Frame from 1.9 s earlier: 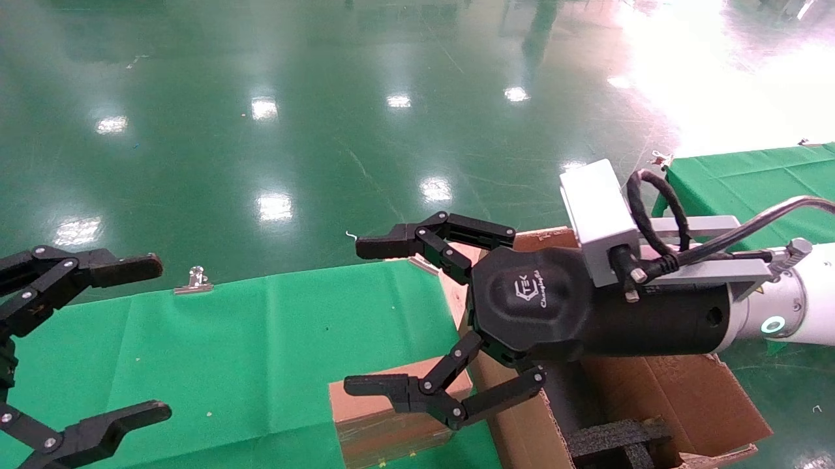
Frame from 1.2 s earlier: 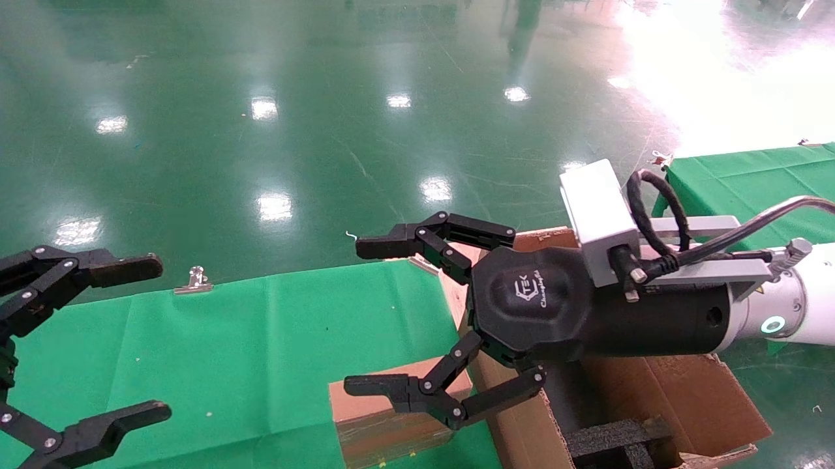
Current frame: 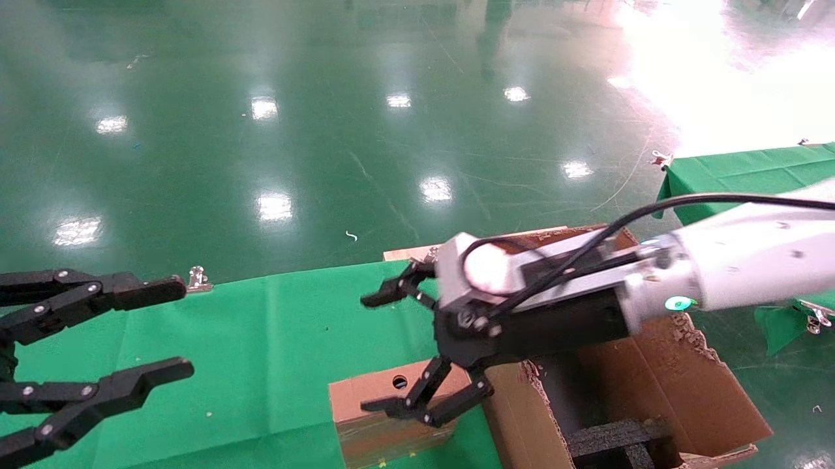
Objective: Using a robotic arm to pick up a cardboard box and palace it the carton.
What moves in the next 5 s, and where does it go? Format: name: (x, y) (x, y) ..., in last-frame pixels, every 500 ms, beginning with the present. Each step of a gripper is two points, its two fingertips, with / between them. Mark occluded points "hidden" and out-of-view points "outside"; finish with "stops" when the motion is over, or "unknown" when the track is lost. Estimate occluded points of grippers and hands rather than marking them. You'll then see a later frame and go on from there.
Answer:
small brown cardboard box: (398, 410) (398, 410) (398, 410) (398, 410) (398, 410) (398, 410) (398, 410) (397, 413) (394, 396) (394, 302) (436, 251)
robot's left gripper: (55, 440)/(49, 341) (68, 405)/(65, 364) (70, 389)/(69, 378) (69, 399)/(67, 369) (59, 432)/(53, 346) (39, 463)/(33, 330) outside/(26, 326) stops
robot's right gripper: (354, 416)/(352, 331) (370, 436)/(358, 365) (393, 439)/(373, 374) (398, 437)/(376, 375) (400, 437)/(378, 375) (405, 438)/(381, 377) (403, 436)/(381, 378) (398, 429)/(382, 387) (391, 415)/(383, 392) (385, 319)/(379, 298) (411, 256)/(406, 234)

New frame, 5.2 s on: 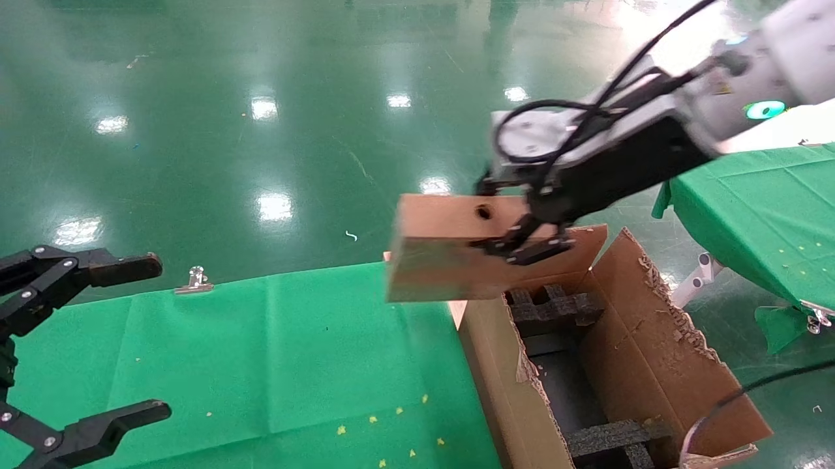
small brown cardboard box: (462, 248) (545, 277) (627, 306) (676, 322) (666, 320) (658, 320) (661, 326) (658, 335) (650, 348) (642, 354) (636, 361)
robot's right gripper: (447, 248)/(443, 226) (571, 250)/(570, 230) (650, 291)/(657, 276) (662, 308)/(673, 298) (652, 305)/(663, 297) (642, 300)/(655, 294) (643, 304)/(657, 299) (639, 315)/(653, 310) (632, 329)/(646, 325) (626, 338)/(639, 334) (619, 348)/(631, 345)

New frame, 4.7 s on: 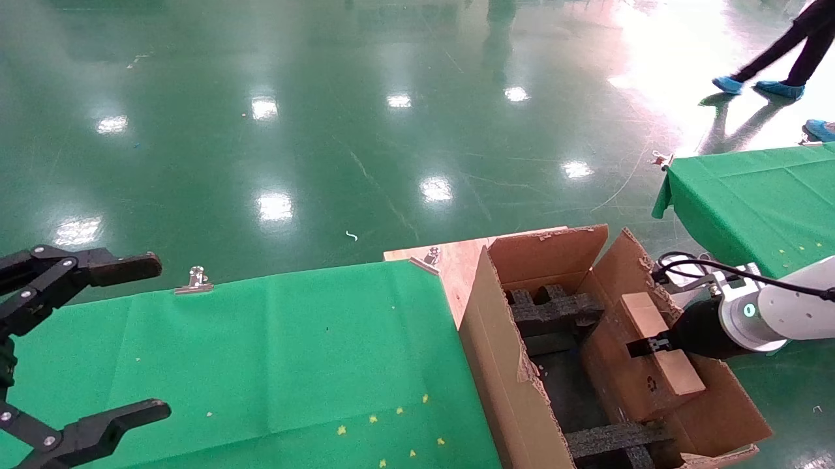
small brown cardboard box: (639, 357) (634, 363) (629, 368) (620, 371) (611, 373) (604, 375) stops
robot's right gripper: (623, 342)/(636, 339) (615, 352)/(627, 349) (606, 360)/(617, 357) (603, 361)/(614, 357) (600, 355)/(620, 348) (586, 316)/(620, 305) (531, 241)/(571, 228) (487, 228)/(526, 213) (461, 248)/(497, 227) (409, 287)/(438, 251) (372, 320)/(394, 267)

